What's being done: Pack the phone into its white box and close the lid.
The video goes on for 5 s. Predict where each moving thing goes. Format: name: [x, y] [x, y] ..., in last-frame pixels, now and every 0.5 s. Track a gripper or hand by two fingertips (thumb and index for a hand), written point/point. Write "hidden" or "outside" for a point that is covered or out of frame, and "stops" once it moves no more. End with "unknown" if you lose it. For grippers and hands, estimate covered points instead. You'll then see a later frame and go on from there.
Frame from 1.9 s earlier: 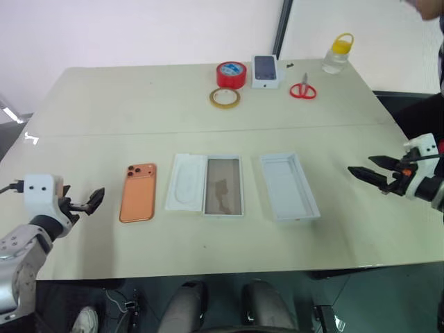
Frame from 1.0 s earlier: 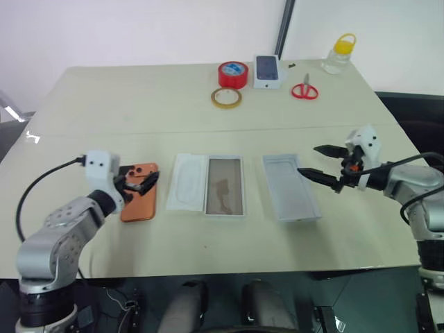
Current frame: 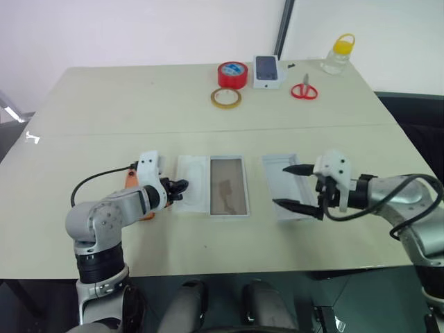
white insert tray: [191, 183] [188, 174] [184, 166] [189, 162] [196, 166] [201, 173] [207, 176] [210, 177] stops
white box base: [228, 187] [230, 186] [231, 185] [220, 181] [213, 179] stops
left gripper: [188, 182]/[183, 186] [181, 174]/[179, 181] [175, 165]/[174, 176] [178, 161]/[176, 173] [185, 164]/[185, 176] [190, 171]/[194, 182] [198, 174]/[200, 185] [201, 161]/[187, 179] [179, 184]/[159, 177] [177, 213]/[161, 195] [181, 216]/[165, 198]
right gripper: [273, 200]/[282, 169] [256, 208]/[262, 187] [240, 215]/[242, 206] [222, 213]/[223, 208] [222, 210]/[222, 194] [234, 204]/[234, 181] [235, 201]/[236, 178] [233, 190]/[234, 173] [217, 171]/[219, 166] [207, 173]/[210, 169] [208, 179]/[211, 175]

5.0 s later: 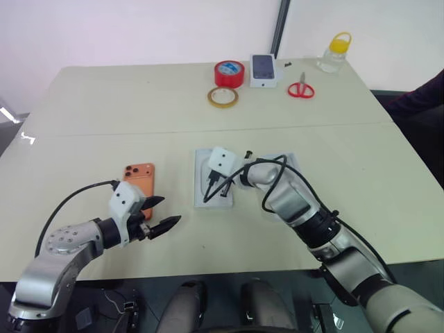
orange phone: [137, 193] [137, 193] [131, 195] [153, 193] [158, 192] [159, 190] [159, 186] [169, 157] [205, 173] [221, 171] [218, 175]
left gripper: [181, 216]/[165, 198] [147, 176]/[121, 171] [142, 183]/[119, 190] [162, 187]/[142, 196] [169, 186]/[151, 196] [167, 186]/[155, 195] [162, 182]/[156, 191] [167, 155]/[163, 166] [205, 170]/[201, 178] [220, 166]/[214, 176] [217, 165]/[204, 178]
right gripper: [208, 179]/[211, 175] [198, 175]/[201, 170] [164, 194]/[165, 189] [167, 199]/[169, 194] [171, 198]/[173, 192] [172, 198]/[173, 193] [171, 197]/[173, 192] [187, 162]/[189, 159] [242, 174]/[244, 171] stops
human hand on the right: outside outside [440, 178]/[435, 183] [436, 131]/[431, 140] outside outside outside outside outside outside outside

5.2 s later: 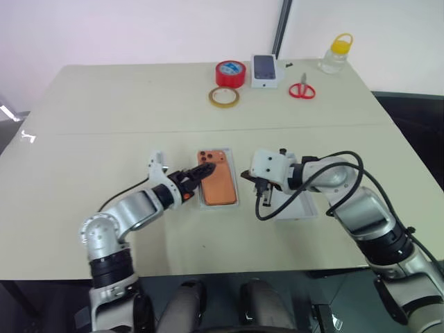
orange phone: [216, 177] [218, 177] [219, 176] [228, 179] [247, 188] [258, 194] [261, 196] [258, 198] stops
white box base: [218, 178] [220, 178] [220, 178] [228, 181] [247, 189] [259, 196] [262, 198] [259, 199] stops
white box lid with phone picture: [291, 187] [291, 187] [291, 187] [292, 187] [299, 188] [309, 190] stops
left gripper: [216, 164]/[201, 180] [194, 170]/[179, 177] [183, 175]/[175, 171] [209, 182]/[203, 176] [227, 190]/[221, 183] [238, 195]/[232, 188] [241, 199]/[234, 191] [234, 196]/[228, 188] [223, 195]/[219, 187] [211, 202]/[210, 191] [211, 207]/[209, 195]
right gripper: [240, 175]/[242, 173] [242, 171]/[244, 169] [242, 173]/[243, 170] [245, 185]/[246, 181] [264, 194]/[265, 190] [275, 201]/[276, 197] [277, 200]/[278, 196] [281, 198]/[286, 194] [287, 194]/[294, 190] [290, 192]/[297, 184] [283, 195]/[296, 185]

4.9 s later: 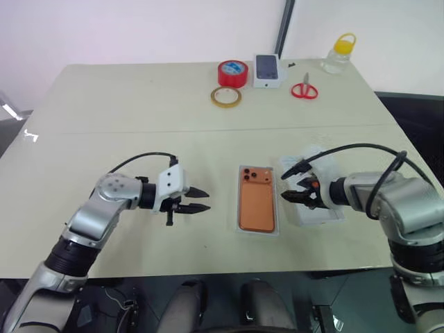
white box lid with phone picture: [312, 190] [305, 182] [242, 142] [219, 192] [239, 198] [247, 202] [249, 202] [253, 199] [255, 195] [258, 195] [260, 196]
left gripper: [211, 207]/[210, 196] [210, 206]/[208, 195] [191, 171]/[187, 162] [198, 167]/[194, 158] [230, 186]/[225, 176] [242, 190]/[238, 180] [233, 191]/[231, 181] [228, 187]/[226, 178] [233, 181]/[231, 172] [238, 179]/[235, 170] [240, 173]/[236, 165]
right gripper: [281, 194]/[297, 183] [291, 198]/[290, 190] [237, 148]/[244, 155] [212, 184]/[219, 192] [262, 163]/[268, 168] [280, 168]/[296, 162] [275, 180]/[283, 175] [272, 189]/[275, 185] [277, 187]/[279, 185] [281, 187]/[284, 185] [283, 187]/[286, 184]

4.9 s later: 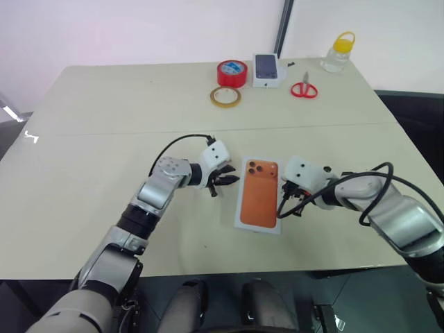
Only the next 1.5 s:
left gripper: [240, 178]/[236, 169] [239, 156]/[234, 147] [255, 166]/[250, 157] [243, 155]/[238, 148]
right gripper: [282, 187]/[284, 185] [287, 186]/[291, 183] [266, 217]/[271, 214] [271, 211]/[274, 208]

